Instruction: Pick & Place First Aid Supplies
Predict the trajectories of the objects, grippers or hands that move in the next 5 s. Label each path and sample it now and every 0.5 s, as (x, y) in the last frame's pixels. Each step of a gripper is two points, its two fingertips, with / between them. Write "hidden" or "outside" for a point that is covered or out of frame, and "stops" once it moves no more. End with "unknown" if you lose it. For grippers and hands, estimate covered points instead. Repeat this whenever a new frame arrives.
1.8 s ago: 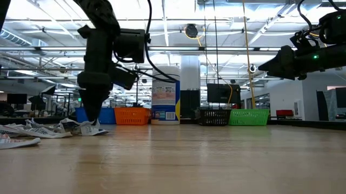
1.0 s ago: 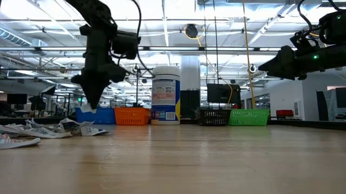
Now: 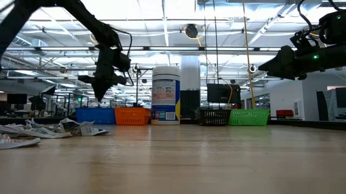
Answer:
small white packet: (53, 128) (53, 128) (53, 128) (53, 128) (53, 128) (53, 128) (55, 125) (59, 118) (73, 99) (86, 95) (99, 101)
robot's left gripper: (98, 102)/(98, 102) (99, 109)/(104, 110) (100, 105)/(111, 105) (102, 104)/(112, 103) (74, 108)/(84, 106) (43, 117)/(55, 116) (46, 131)/(54, 133) (52, 125)/(53, 125) (73, 101)/(73, 101) (84, 98)/(84, 98) (99, 101)/(99, 101)

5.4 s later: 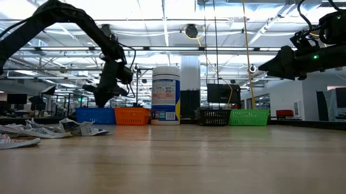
small white packet: (12, 127) (12, 127) (12, 127) (12, 127) (12, 127) (12, 127) (9, 127) (19, 117) (42, 106) (69, 99) hidden
robot's left gripper: (97, 111)/(97, 111) (93, 111)/(101, 112) (87, 104)/(102, 106) (66, 102)/(83, 103) (20, 107)/(41, 110) outside/(16, 125) outside/(3, 131) (15, 125)/(15, 125) (39, 99)/(39, 99) (72, 98)/(73, 98) (92, 98)/(92, 98)

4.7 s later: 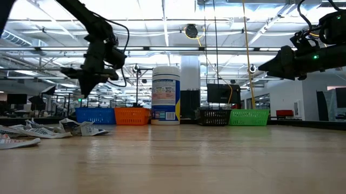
small white packet: (70, 123) (70, 123) (70, 123) (70, 123) (70, 123) (70, 123) (70, 123) (72, 117) (74, 110) (75, 103) (85, 102)
robot's left gripper: (83, 97)/(83, 97) (98, 102)/(98, 102) (103, 111)/(105, 111) (97, 106)/(110, 107) (98, 104)/(113, 105) (80, 112)/(98, 112) (60, 118)/(81, 121) (50, 125)/(72, 128) (59, 126)/(60, 126) (75, 102)/(76, 102) (77, 100)/(77, 100)

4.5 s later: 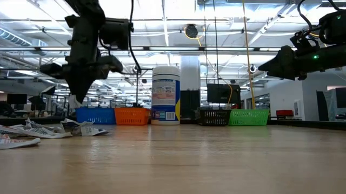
small white packet: (75, 103) (85, 102) (94, 100) hidden hidden hidden hidden hidden hidden hidden hidden
robot's left gripper: (75, 102)/(76, 102) (77, 100)/(77, 100) (91, 100)/(91, 100) (102, 106)/(102, 106) (102, 112)/(106, 112) (99, 107)/(107, 106) (85, 104)/(81, 102) (67, 110)/(60, 108) (41, 118)/(39, 117) (27, 121)/(29, 122) (29, 120)/(31, 119)

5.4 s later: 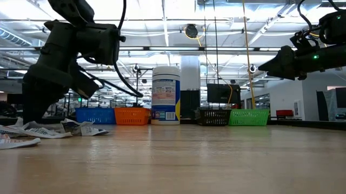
white printed packet: (25, 124) (35, 115) (45, 106) (63, 105) (83, 106) (98, 106) hidden hidden hidden hidden hidden
robot's left gripper: (25, 129)/(24, 130) (24, 128)/(24, 129) (48, 108)/(48, 108) (62, 97)/(62, 97) (90, 100)/(90, 100) (96, 109)/(97, 109) (95, 104)/(102, 105) (91, 92)/(104, 93) (82, 87)/(98, 89) (66, 80)/(86, 80) (57, 108)/(76, 110)

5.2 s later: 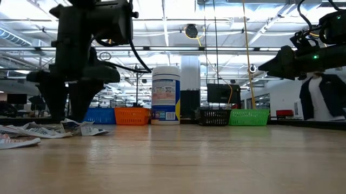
white printed packet: (62, 128) (64, 115) (63, 96) (70, 83) (87, 94) (100, 101) hidden hidden hidden hidden hidden
robot's left gripper: (59, 124)/(78, 126) (67, 130)/(69, 131) (73, 102)/(73, 102) (74, 94)/(74, 94) (92, 103)/(92, 103) (101, 109)/(102, 109) (97, 107)/(108, 107) (98, 95)/(110, 95) (75, 92)/(89, 93) (41, 89)/(57, 91) (12, 90)/(30, 93)

